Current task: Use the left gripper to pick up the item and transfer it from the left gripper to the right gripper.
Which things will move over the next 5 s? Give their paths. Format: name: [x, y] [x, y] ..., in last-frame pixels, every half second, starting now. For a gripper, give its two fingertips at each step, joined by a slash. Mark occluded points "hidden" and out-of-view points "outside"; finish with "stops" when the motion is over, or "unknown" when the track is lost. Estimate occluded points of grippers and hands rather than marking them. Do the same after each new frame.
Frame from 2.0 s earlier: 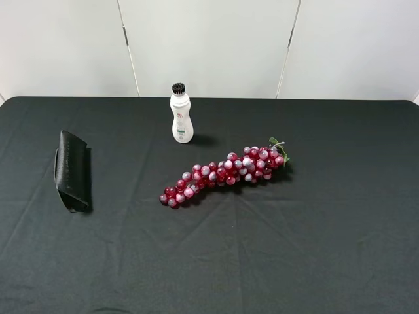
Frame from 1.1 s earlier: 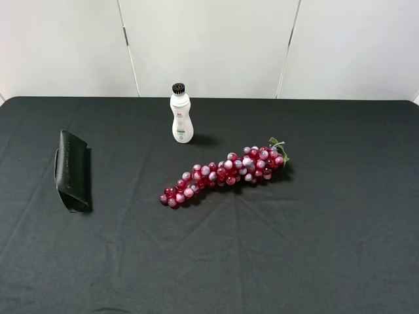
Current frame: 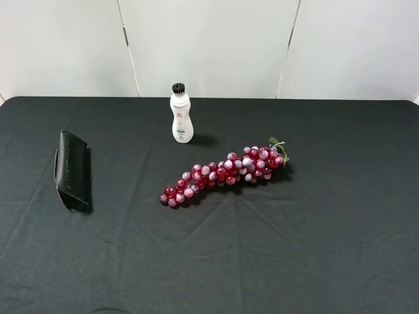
black leather glasses case: [71, 171] [71, 171] [71, 171] [71, 171] [71, 171] [71, 171] [72, 171] [74, 171] [78, 169] [67, 158] [53, 149]
left gripper: outside outside outside [7, 196]/[45, 174] [23, 202]/[77, 183] [41, 204]/[98, 187] [50, 205]/[103, 185] [59, 205]/[90, 190] [65, 201]/[83, 190] [48, 193]/[68, 181] [29, 187]/[48, 175]

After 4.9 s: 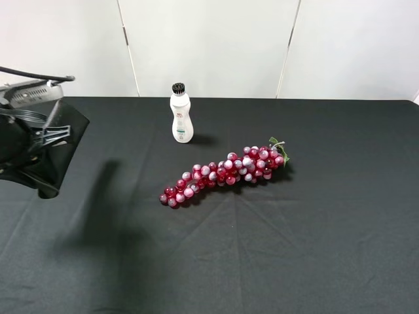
black leather glasses case: [59, 149] [34, 148] [33, 161] [45, 168] [55, 166] [70, 163] [93, 161] [115, 159] [149, 153] [187, 145] [225, 137]
left gripper: [36, 186]/[56, 174] [8, 189]/[22, 178] [7, 200]/[6, 182] [17, 205]/[8, 184] [25, 198]/[15, 177] [39, 190]/[30, 170] [60, 185]/[52, 164] [80, 179]/[75, 159] [113, 171]/[110, 150] [150, 160]/[150, 141] [188, 150]/[190, 132]
right gripper: outside outside outside outside outside outside outside [244, 161]/[283, 104] [241, 165]/[279, 108] [237, 170]/[274, 113] [232, 175]/[269, 117]

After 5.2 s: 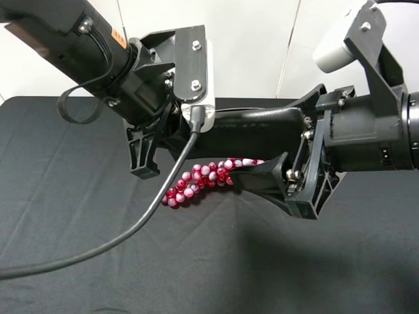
black leather glasses case: [237, 134] [236, 136] [236, 136] [234, 140] [232, 143] [231, 144] [230, 153] [230, 155] [231, 149] [230, 142] [228, 134]
left gripper: [200, 147]/[202, 129] [200, 148]/[202, 131] [200, 149]/[202, 131] [202, 173]/[208, 113] [190, 171]/[196, 108] [136, 144]/[129, 77] [65, 137]/[14, 75] outside outside outside outside
right gripper: [231, 177]/[267, 119] [244, 151]/[257, 132] [245, 150]/[257, 132] [245, 154]/[257, 135] [246, 156]/[257, 137] [246, 157]/[257, 138] [246, 163]/[257, 145] [247, 165]/[258, 147] [247, 161]/[258, 143] [245, 154]/[256, 137] [243, 145]/[253, 129]

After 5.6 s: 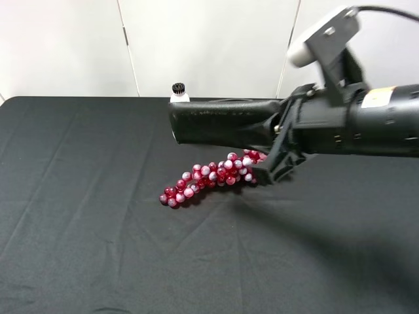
black leather glasses case: [226, 123] [254, 92] [316, 98] [354, 127] [356, 142] [360, 153] [366, 180] stops
right gripper: [240, 133]/[249, 118] [259, 102]/[268, 91] [314, 105]/[323, 96] [349, 131]/[358, 120] [354, 145]/[361, 134] [351, 146]/[367, 134] [345, 147]/[384, 130] [361, 144]/[397, 129] [376, 142]/[410, 128] [388, 140]/[418, 128] outside

